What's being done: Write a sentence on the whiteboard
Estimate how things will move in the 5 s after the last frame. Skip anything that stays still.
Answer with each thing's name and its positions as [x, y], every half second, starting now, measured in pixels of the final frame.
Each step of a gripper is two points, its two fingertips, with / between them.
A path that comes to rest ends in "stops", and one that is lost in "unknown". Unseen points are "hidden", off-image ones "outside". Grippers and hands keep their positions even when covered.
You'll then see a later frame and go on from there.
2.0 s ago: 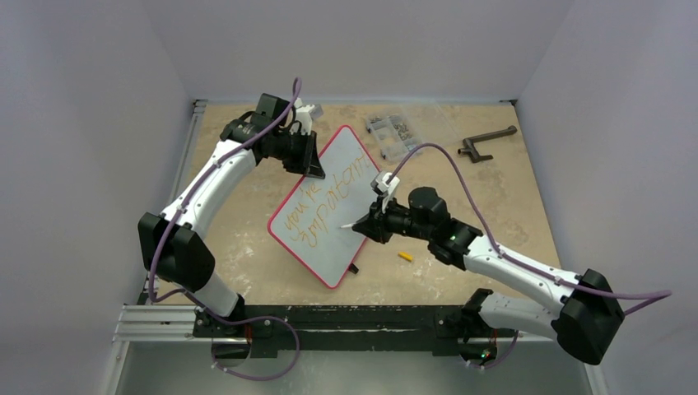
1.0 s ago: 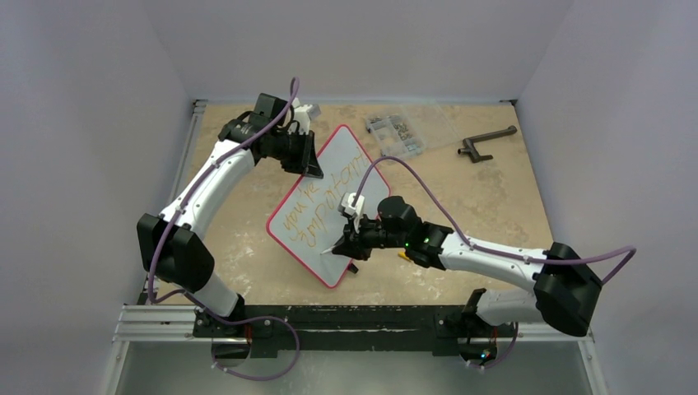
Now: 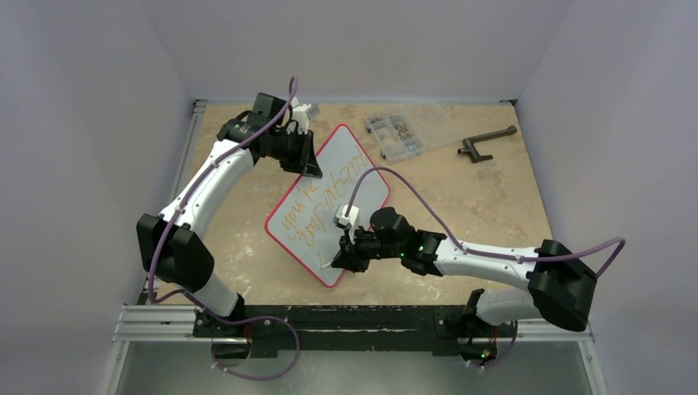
white marker pen: [338, 261] [336, 260] [337, 253] [339, 246] [341, 245] [344, 244] [349, 242] [354, 240] [350, 236] stops
robot's right gripper: [333, 262]/[333, 262] [332, 261]/[332, 261] [331, 252]/[332, 251] [331, 244]/[332, 243] [335, 241]/[336, 241] [338, 243]/[338, 242] [340, 246]/[341, 245] [347, 237]/[348, 237] [343, 235]/[344, 235] [341, 236]/[342, 235] [338, 240]/[339, 239]

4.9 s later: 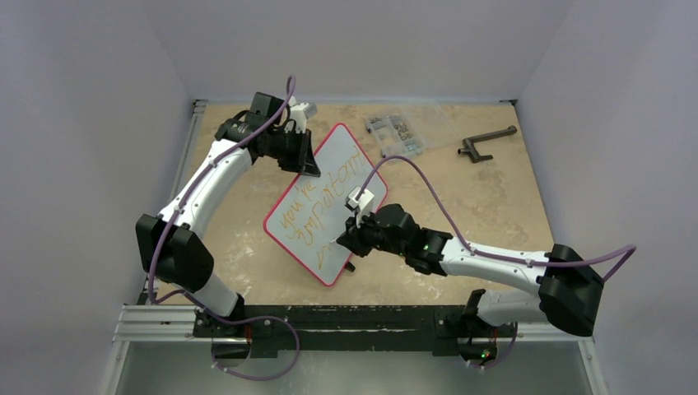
white marker pen: [346, 239] [348, 241] [353, 245] [350, 238] [348, 233] [344, 229] [345, 224] [349, 221] [351, 216] [347, 211] [348, 211]
robot's left gripper: [317, 174]/[318, 174] [317, 174]/[318, 174] [317, 174]/[318, 174] [317, 173]/[318, 174] [317, 173]/[318, 174] [317, 174]/[318, 174] [317, 174]/[317, 174] [305, 169]/[306, 169] stops
robot's right gripper: [338, 240]/[339, 239] [341, 241]/[342, 240] [348, 245]/[349, 244] [344, 236]/[344, 236] [341, 232]/[342, 232] [337, 228]/[337, 228] [346, 218]/[347, 217] [353, 214]/[354, 213] [344, 214]/[345, 214] [339, 211]/[339, 210] [339, 211]/[339, 210]

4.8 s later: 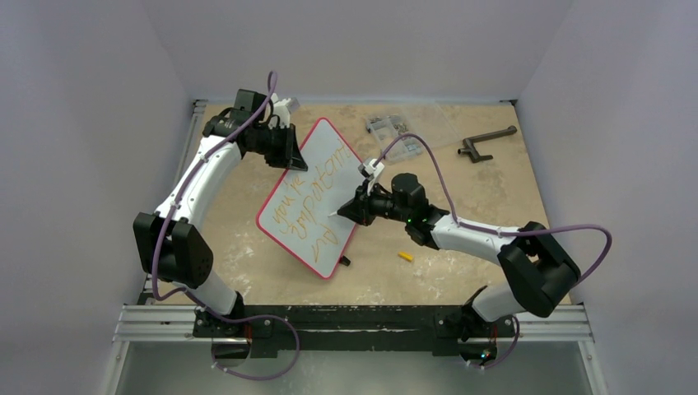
red-framed whiteboard: [316, 199] [315, 198] [315, 197] [314, 197] [313, 197] [313, 196] [313, 196] [313, 196] [314, 196] [310, 201] [305, 207]
white marker pen: [347, 211] [350, 212] [349, 207] [346, 201] [351, 201] [353, 196] [351, 185] [365, 182] [381, 176] [383, 179] [385, 182]
robot's left gripper: [304, 168]/[305, 168] [303, 168]/[304, 168] [304, 168]/[304, 168] [303, 168]/[304, 168] [303, 168]/[303, 168] [301, 166]/[302, 166] [302, 166]/[302, 166] [302, 166]/[302, 166] [302, 167]/[303, 167] [296, 173]/[298, 173] [281, 181]/[290, 182]
robot's right gripper: [339, 211]/[339, 210] [344, 213]/[344, 213] [343, 211]/[343, 210] [337, 199]/[338, 199] [349, 205]/[350, 205] [343, 193]/[344, 193] [340, 182]/[341, 182] [356, 180]/[356, 179] [374, 171]/[375, 171] [378, 177]/[378, 177] [378, 178]/[379, 177]

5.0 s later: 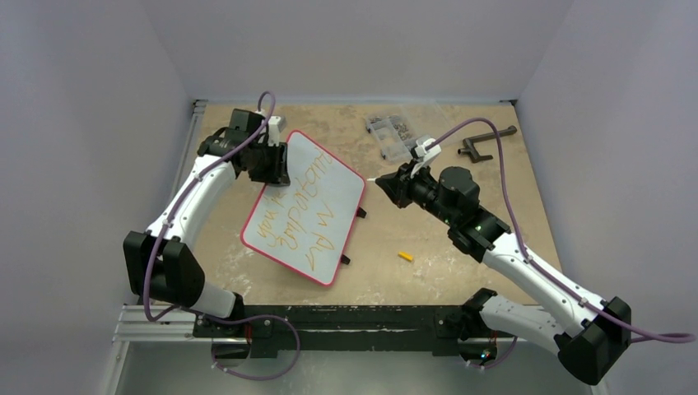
white marker pen: [385, 182] [385, 182] [386, 182] [408, 171] [430, 160] [442, 150] [447, 143] [445, 142] [444, 143] stops
robot's left gripper: [279, 182]/[289, 183] [269, 186]/[285, 188] [259, 179]/[283, 183] [283, 176]/[304, 191] [346, 211]/[355, 232] [388, 243]/[390, 261] [402, 256]/[402, 268] [407, 256]/[407, 267] [407, 253]/[405, 268] [411, 255]/[405, 270] [418, 254]/[413, 264]
robot's right gripper: [378, 179]/[379, 178] [378, 180]/[379, 179] [379, 179]/[380, 178] [399, 165]/[400, 165] [427, 152]/[428, 152] [440, 140]/[441, 140] [447, 132]/[448, 132] [443, 134]/[444, 134] [441, 135]/[442, 135] [441, 135]/[442, 135] [436, 140]/[437, 140]

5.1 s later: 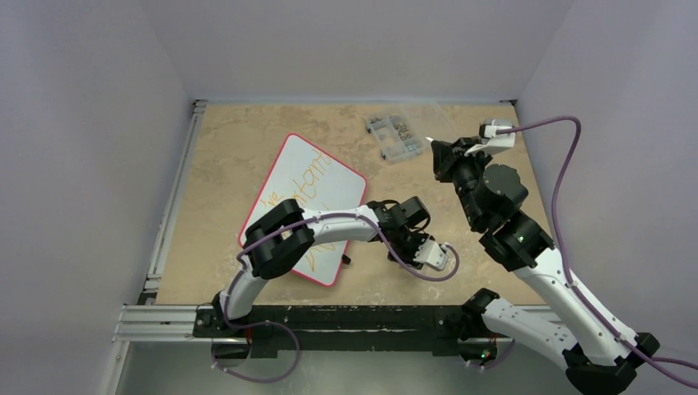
white marker pen: [440, 148] [440, 148] [440, 149] [425, 155] [409, 161] [393, 164] [375, 166] [366, 168] [364, 170] stops
yellow marker cap: hidden hidden [390, 239] [378, 207] [366, 174] [358, 166] [351, 166] stops
robot's left gripper: [414, 255]/[409, 265] [409, 262]/[409, 262] [403, 238]/[403, 239] [407, 199]/[407, 199] [370, 165]/[370, 165] [348, 155]/[348, 155] [344, 164]/[344, 164] stops
robot's right gripper: [436, 141]/[437, 141] [436, 142]/[437, 142] [436, 144]/[437, 144] [442, 146]/[444, 146] [405, 154]/[406, 154] [370, 168]/[371, 167] [363, 161]/[364, 161] [357, 163]/[358, 162] stops

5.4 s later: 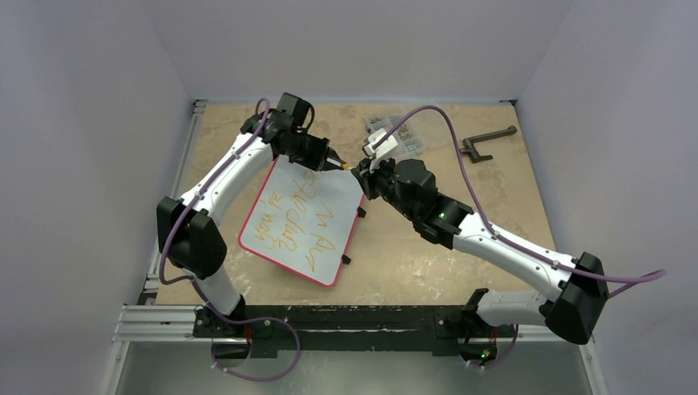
white marker pen: [361, 172] [357, 173] [354, 170] [348, 159] [341, 148] [337, 144] [342, 153] [359, 165] [383, 169] [405, 191] [418, 214]
yellow marker cap: [346, 167] [342, 167] [339, 163] [332, 153] [325, 144] [321, 142] hidden hidden [385, 169] [397, 189] [410, 211]
robot's left gripper: [343, 166]/[344, 166] [341, 167]/[342, 167] [339, 165]/[339, 165] [333, 157]/[333, 156] [326, 145]/[326, 145] [323, 144]/[323, 144] [356, 167]/[356, 167] [358, 163]/[359, 160] [341, 167]/[352, 137] [293, 166]/[317, 143] [260, 167]/[293, 158]
robot's right gripper: [354, 168]/[355, 168] [351, 168]/[352, 167] [346, 164]/[347, 164] [340, 155]/[340, 155] [333, 142]/[334, 142] [331, 140]/[332, 140] [335, 153]/[335, 154] [342, 150]/[343, 150] [375, 148]/[376, 148] [404, 190]/[405, 191] [419, 206]/[421, 207]

